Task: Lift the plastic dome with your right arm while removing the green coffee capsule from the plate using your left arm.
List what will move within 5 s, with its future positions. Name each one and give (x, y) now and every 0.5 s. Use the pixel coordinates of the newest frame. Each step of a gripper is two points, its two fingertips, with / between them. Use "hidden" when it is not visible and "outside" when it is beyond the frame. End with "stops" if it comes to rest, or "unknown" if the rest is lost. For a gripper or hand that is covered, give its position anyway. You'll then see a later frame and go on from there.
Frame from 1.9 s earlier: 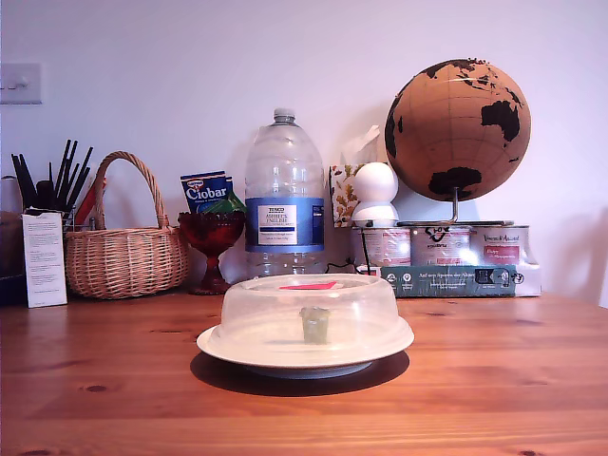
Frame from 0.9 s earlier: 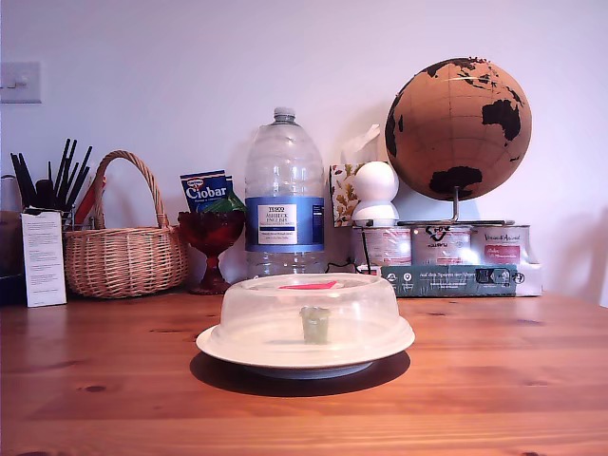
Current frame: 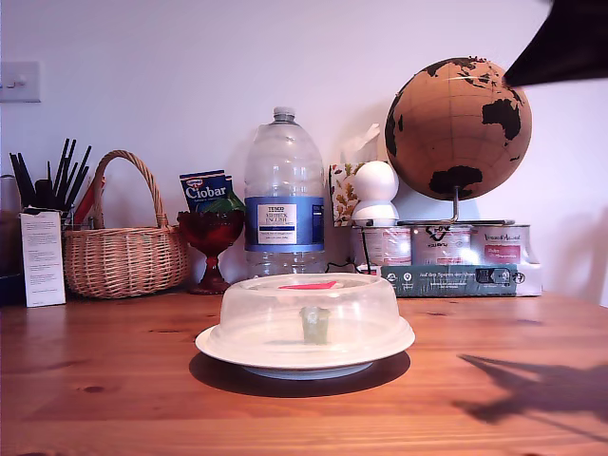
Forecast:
clear plastic dome with red handle: (310, 319) (310, 319) (310, 319) (310, 319) (310, 319) (310, 319) (310, 319) (310, 319) (310, 319) (301, 320) (281, 321)
left gripper: outside (102, 168)/(99, 164) (164, 174)/(161, 170) (198, 173)/(197, 169) (201, 173)/(200, 169) stops
right gripper: (503, 78)/(506, 84) (443, 141)/(447, 146) (389, 138)/(393, 143) (355, 174)/(369, 187) (352, 201)/(375, 218) (328, 227)/(353, 250) (323, 255)/(351, 276) (308, 267)/(336, 286) (304, 268)/(333, 287) (285, 263)/(313, 284) (284, 267)/(294, 275)

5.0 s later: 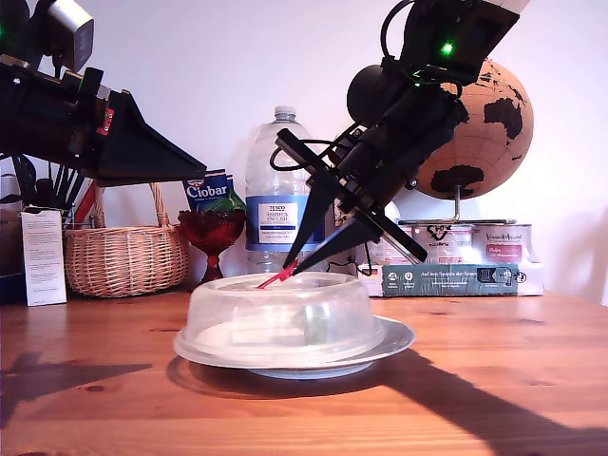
clear plastic dome with red handle: (279, 321) (278, 320) (265, 303) (271, 281) (323, 270) (396, 268) (412, 299) (413, 307) stops
left gripper: (206, 173)/(204, 169) (205, 176)/(203, 172) (205, 176)/(203, 173) (204, 180)/(202, 176) (217, 201)/(213, 198) (238, 232)/(232, 231) (265, 271)/(259, 269) (281, 281)/(274, 278) (290, 283)/(283, 280) stops
right gripper: (284, 268)/(293, 275) (282, 266)/(290, 270) (273, 246)/(281, 249) (283, 223)/(291, 227) (331, 214)/(338, 218) (398, 215)/(403, 218) (427, 212)/(432, 216) (420, 227)/(433, 236) (412, 245)/(434, 259) (427, 264)/(451, 276) (424, 271)/(448, 282)

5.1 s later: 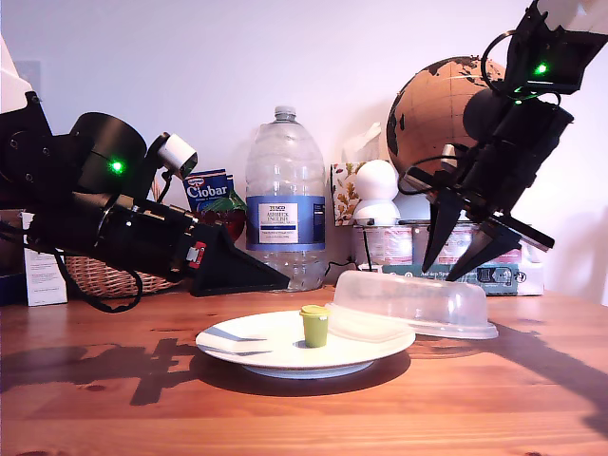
clear plastic dome with red handle: (410, 307) (401, 307) (395, 307) (390, 307) (382, 307) (379, 306) (386, 298) (397, 278) (402, 278) stops
left gripper: (289, 283)/(281, 280) (287, 283)/(280, 280) (285, 284)/(278, 281) (283, 284)/(276, 281) (281, 285)/(275, 282) (281, 285)/(275, 282) (283, 287)/(276, 284) (287, 292)/(280, 288) (293, 304)/(286, 299) (312, 311)/(305, 306) (320, 321)/(313, 314)
right gripper: (423, 272)/(447, 282) (400, 265)/(423, 278) (393, 261)/(413, 275) (386, 257)/(404, 271) (384, 268)/(397, 275) (382, 265)/(389, 269) (387, 255)/(393, 258) (397, 236)/(403, 239) (402, 236)/(407, 239) stops

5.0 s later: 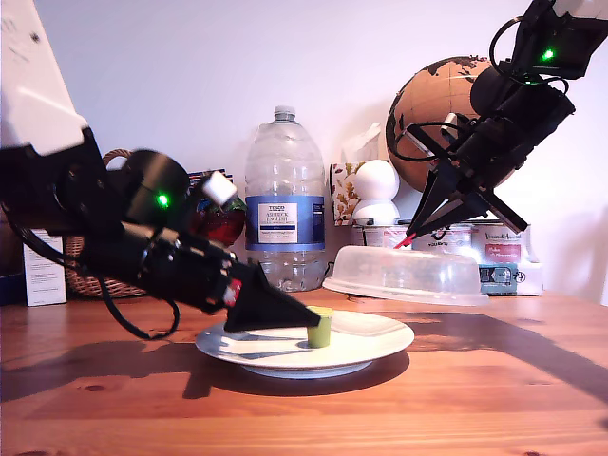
clear plastic dome with red handle: (406, 276) (406, 276) (406, 276) (407, 276) (405, 274) (396, 273) (336, 274) (310, 313) (308, 315) (296, 319) (296, 319)
green coffee capsule: (318, 327) (318, 327) (321, 326) (304, 310) (279, 278) (219, 297) (187, 314) (179, 314) stops
left gripper: (320, 321)/(313, 314) (326, 320)/(318, 314) (330, 319)/(325, 315) (312, 303)/(308, 299) (284, 272)/(286, 269) (227, 291)/(231, 287) (195, 309)/(197, 305) (186, 308)/(189, 304) stops
right gripper: (406, 235)/(411, 238) (406, 235)/(411, 238) (406, 235)/(411, 238) (408, 235)/(413, 238) (406, 233)/(411, 237) (398, 230)/(404, 234) (344, 227)/(350, 231) (307, 250)/(314, 254) (308, 257)/(316, 260) (295, 258)/(306, 263) (291, 254)/(317, 269)

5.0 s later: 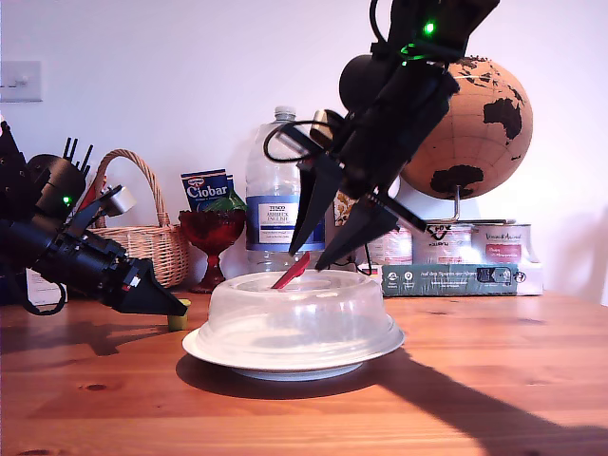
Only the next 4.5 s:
left gripper: (184, 312)/(187, 306) (191, 299)/(194, 295) (194, 222)/(197, 219) (207, 183)/(208, 180) (207, 166)/(208, 162) (204, 137)/(204, 133) (187, 58)/(186, 54) (170, 52)/(169, 48) outside outside
right gripper: (291, 254)/(317, 269) (315, 202)/(339, 220) (312, 194)/(320, 198) (286, 162)/(291, 166) (316, 141)/(320, 146) (338, 108)/(341, 112) (361, 20)/(365, 24) (371, 37)/(375, 42) outside outside

